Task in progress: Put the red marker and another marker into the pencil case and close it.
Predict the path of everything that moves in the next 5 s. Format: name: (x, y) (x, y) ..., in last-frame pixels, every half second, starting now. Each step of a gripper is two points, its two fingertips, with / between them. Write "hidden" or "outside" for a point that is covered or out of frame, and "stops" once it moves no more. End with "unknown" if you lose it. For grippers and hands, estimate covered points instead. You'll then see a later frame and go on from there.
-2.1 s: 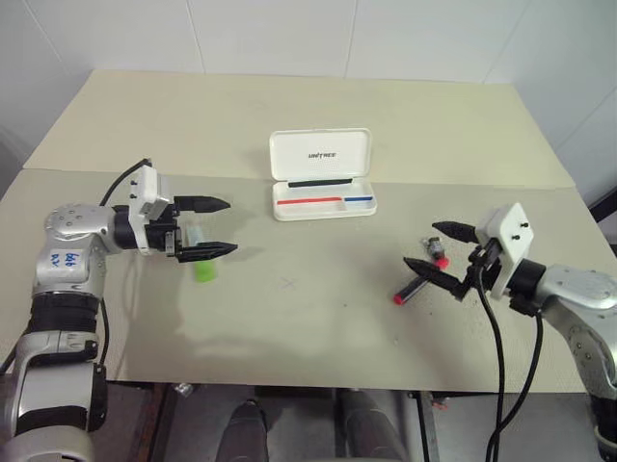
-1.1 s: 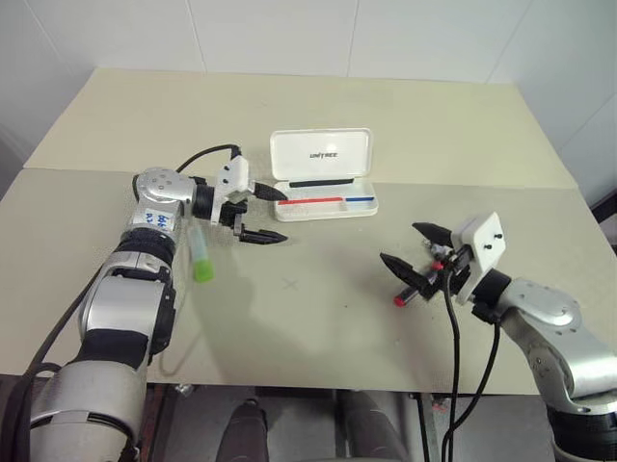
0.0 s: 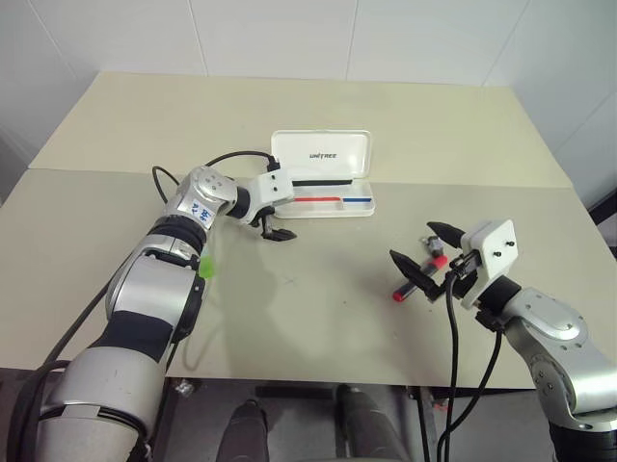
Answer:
white pencil case: (323, 174) (323, 174) (311, 166) (312, 167) (312, 194) (310, 227) (313, 252) (314, 254) (310, 251) (305, 257) (303, 260)
left gripper: (292, 197)/(297, 236) (294, 197)/(298, 236) (291, 210)/(295, 218) (289, 213)/(293, 221) (275, 237)/(276, 246) (265, 267)/(266, 276) (264, 291)/(264, 299) (281, 285)/(268, 322) (293, 286)/(281, 334) (291, 299)/(280, 348) (291, 305)/(281, 354)
right gripper: (426, 223)/(389, 250) (428, 217)/(390, 244) (428, 216)/(390, 244) (434, 218)/(398, 246) (448, 240)/(421, 279) (454, 252)/(431, 295) (455, 251)/(432, 294) (446, 256)/(424, 299) (430, 263)/(420, 309) (414, 264)/(414, 308) (404, 267)/(406, 299)

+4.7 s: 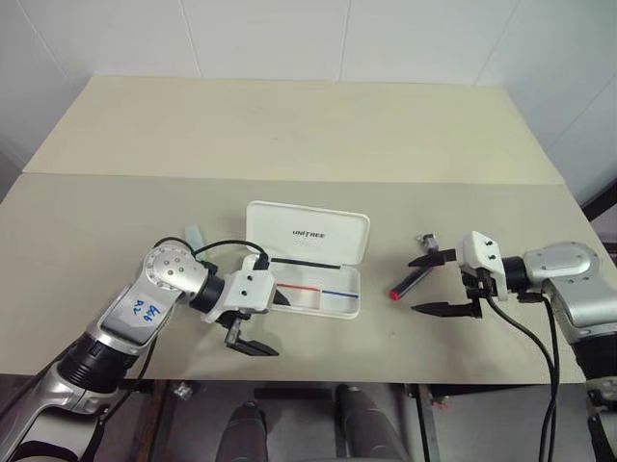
black marker with red cap: (416, 276) (416, 280) (417, 277) (370, 264) (322, 250) (314, 263) (312, 273) (309, 278) stops
left gripper: (290, 305)/(280, 354) (291, 305)/(281, 353) (291, 304)/(281, 349) (290, 295)/(282, 340) (288, 286)/(283, 331) (287, 282)/(285, 329) (261, 255)/(263, 304) (229, 236)/(234, 284) (225, 225)/(231, 272) (213, 205)/(231, 246) (183, 218)/(216, 242)
right gripper: (408, 265)/(411, 308) (401, 269)/(403, 293) (407, 271)/(407, 281) (358, 257)/(357, 267) (308, 244)/(308, 253) (301, 257)/(300, 266) (298, 266)/(297, 275) (297, 257)/(292, 286) (293, 251)/(286, 296) (296, 252)/(291, 306) (314, 248)/(312, 306)

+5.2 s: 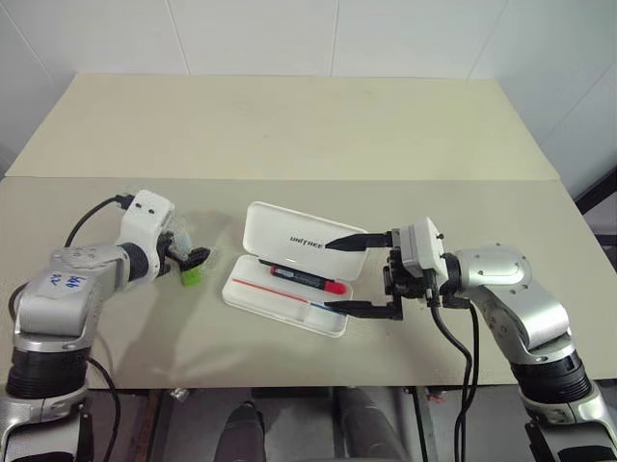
green highlighter: (187, 257) (187, 256) (183, 259) (181, 257) (173, 258) (180, 255) (188, 250) stops
left gripper: (173, 234)/(210, 250) (167, 246)/(207, 254) (167, 251)/(202, 258) (175, 248)/(197, 250) (171, 226)/(191, 231) (196, 185)/(212, 198) (222, 160)/(235, 177) (197, 193)/(220, 208) (173, 227)/(205, 238) (165, 247)/(199, 256) (180, 251)/(202, 256)
right gripper: (325, 246)/(323, 304) (335, 250)/(334, 307) (342, 247)/(340, 302) (343, 244)/(340, 299) (343, 244)/(340, 299) (348, 242)/(343, 297) (353, 240)/(346, 294) (352, 241)/(347, 294) stops

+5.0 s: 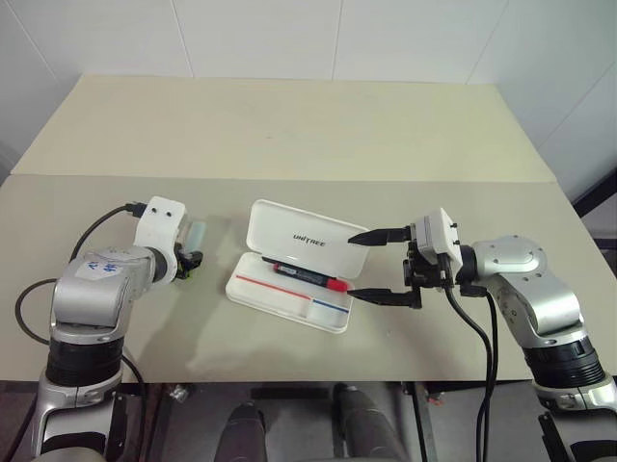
green highlighter: (191, 249) (192, 246) (230, 171) (267, 246) (269, 281) (268, 285) (269, 291) (269, 296) stops
left gripper: (180, 251)/(202, 256) (180, 249)/(200, 253) (222, 171)/(237, 187) (261, 237)/(262, 260) (269, 271)/(261, 291) (273, 271)/(263, 295) (281, 266)/(270, 299) (290, 261)/(277, 304) (299, 231)/(294, 283) (280, 211)/(280, 271) (261, 208)/(259, 272)
right gripper: (347, 241)/(346, 292) (347, 240)/(346, 291) (348, 238)/(346, 288) (354, 236)/(348, 286) (361, 239)/(351, 288) (364, 242)/(353, 291) (367, 245)/(356, 293) (369, 247)/(358, 295) (400, 230)/(378, 264) (427, 220)/(396, 239) (425, 229)/(400, 242)

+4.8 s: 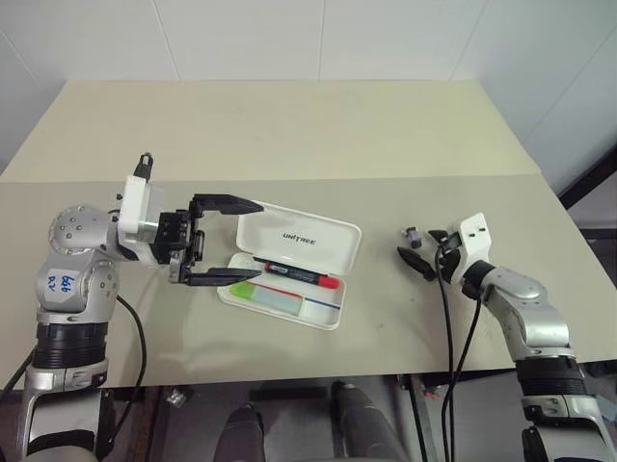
small grey and black eraser: (413, 237) (411, 225) (378, 239) (347, 278) (333, 304) (327, 307) (324, 301) (321, 295) (320, 299) (323, 306) (325, 308)
left gripper: (264, 209)/(262, 273) (255, 206)/(255, 269) (244, 207)/(245, 267) (237, 211)/(238, 268) (237, 212)/(239, 267) (238, 211)/(241, 267) (239, 212)/(242, 268) (240, 213)/(244, 268) (240, 214)/(244, 268) (240, 210)/(244, 264) (235, 201)/(240, 248)
right gripper: (428, 232)/(397, 247) (420, 224)/(404, 233) (383, 238)/(376, 247) (352, 275)/(347, 286) (337, 300)/(334, 312) (331, 303)/(327, 315) (328, 297)/(324, 309) (326, 291)/(322, 303) (323, 292)/(319, 308) (326, 283)/(318, 317) (344, 269)/(335, 316)

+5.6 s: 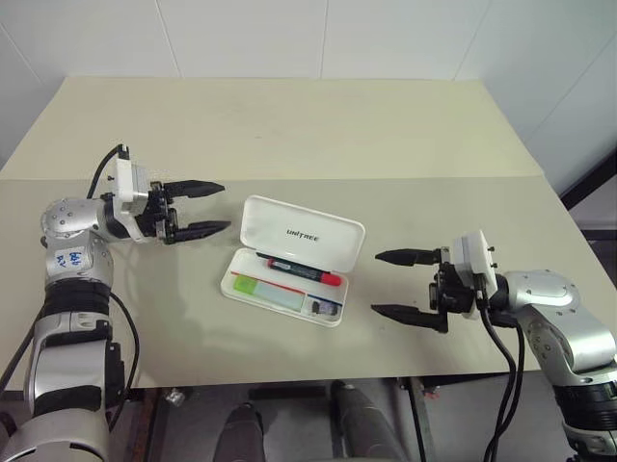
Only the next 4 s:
white pencil case: (293, 261) (295, 261) (295, 262) (294, 266) (291, 275) (288, 284) stops
left gripper: (226, 188)/(231, 223) (229, 182)/(229, 185) (251, 199)/(251, 203) (262, 221)/(262, 225) (262, 228)/(261, 232) (261, 235)/(260, 239) (267, 250)/(266, 253) (273, 262)/(271, 266) (280, 274)/(277, 278)
right gripper: (375, 256)/(370, 306) (383, 249)/(375, 298) (392, 243)/(381, 290) (395, 245)/(383, 292) (396, 245)/(385, 293) (396, 245)/(387, 294) (397, 249)/(389, 298) (398, 250)/(392, 300) (399, 250)/(394, 302)

